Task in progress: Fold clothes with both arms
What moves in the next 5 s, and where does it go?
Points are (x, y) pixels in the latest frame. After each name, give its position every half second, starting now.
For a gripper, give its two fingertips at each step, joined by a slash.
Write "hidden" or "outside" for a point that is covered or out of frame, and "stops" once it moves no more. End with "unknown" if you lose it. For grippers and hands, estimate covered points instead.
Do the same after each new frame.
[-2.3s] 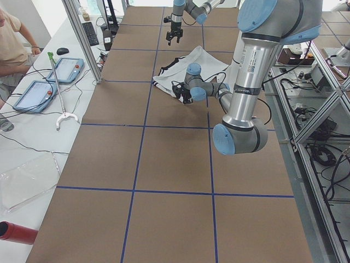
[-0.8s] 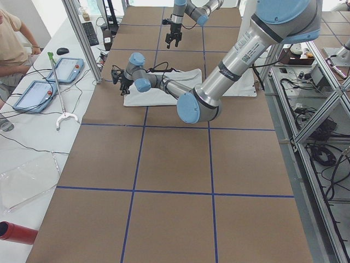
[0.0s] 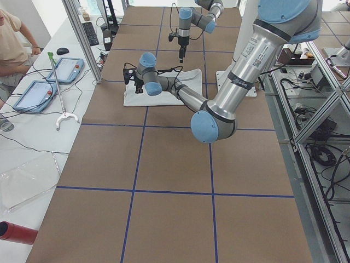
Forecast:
robot's left gripper: (137, 93)/(136, 86) (138, 96)/(137, 89) (140, 100)/(139, 93) (140, 100)/(139, 93) (141, 98)/(140, 91) (142, 97)/(141, 89) stops
robot's right gripper: (182, 63)/(183, 58) (184, 74)/(182, 66) (187, 79)/(184, 69) (191, 79)/(187, 70) (191, 74)/(187, 65) (192, 65)/(188, 56) (191, 64)/(186, 56) (183, 73)/(179, 64) (174, 76)/(171, 67) (167, 69)/(164, 61) (166, 66)/(164, 58)

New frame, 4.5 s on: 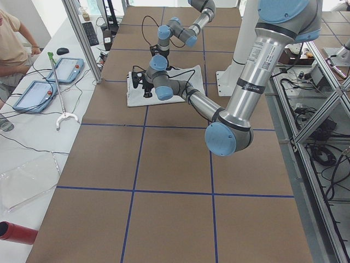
robot's left gripper: (145, 97)/(143, 89) (145, 96)/(143, 89) (145, 97)/(143, 89) (145, 97)/(144, 90) (145, 97)/(144, 89) (145, 96)/(144, 89) (145, 96)/(144, 88) (145, 95)/(144, 88) (146, 94)/(145, 87) (150, 92)/(148, 84) (170, 82)/(167, 74)
robot's right gripper: (166, 69)/(163, 60) (166, 66)/(165, 58) (172, 67)/(175, 60) (181, 70)/(187, 66) (187, 72)/(193, 67) (192, 71)/(198, 67) (194, 73)/(200, 68) (194, 73)/(200, 69) (197, 72)/(197, 72) (198, 70)/(199, 70) (203, 70)/(204, 70)

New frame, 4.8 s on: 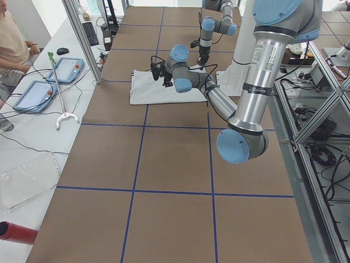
light grey shirt with black trim: (169, 86) (171, 86) (173, 85) (174, 85) (174, 85) (174, 85) (174, 85) (174, 84) (175, 83) (175, 82) (170, 83)
robot's left gripper: (163, 85)/(161, 78) (185, 83)/(181, 76) (207, 96)/(201, 90) (212, 102)/(207, 97) (212, 103)/(207, 98) (214, 103)/(209, 99) (215, 103)/(211, 99) (213, 99)/(213, 99) (215, 86)/(215, 86) (211, 77)/(211, 77) (190, 74)/(190, 74)
robot's right gripper: (201, 70)/(202, 70) (206, 70)/(206, 70) (208, 70)/(208, 70) (208, 70)/(208, 70) (208, 70)/(208, 70) (208, 70)/(208, 70) (208, 70)/(208, 70) (207, 70)/(208, 70) (209, 65)/(209, 65) (203, 59)/(204, 59) (180, 57)/(180, 57)

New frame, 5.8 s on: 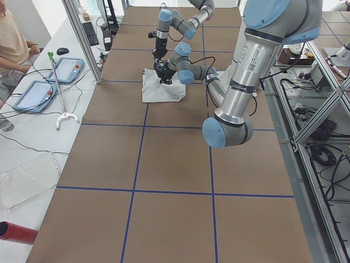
robot's left gripper: (161, 83)/(161, 83) (149, 91)/(149, 91) (132, 101)/(131, 94) (126, 109)/(128, 96) (116, 130)/(125, 117) (108, 149)/(120, 136) (124, 162)/(135, 147) (130, 161)/(140, 145) (134, 162)/(144, 146) (139, 166)/(148, 150) (143, 173)/(151, 156)
robot's right gripper: (158, 63)/(159, 63) (150, 68)/(153, 67) (134, 56)/(141, 52) (135, 43)/(140, 38) (143, 19)/(143, 14) (158, 6)/(157, 1) (166, 6)/(166, 0) (166, 6)/(166, 1) (167, 5)/(166, 0) (168, 5)/outside (172, 7)/(172, 2)

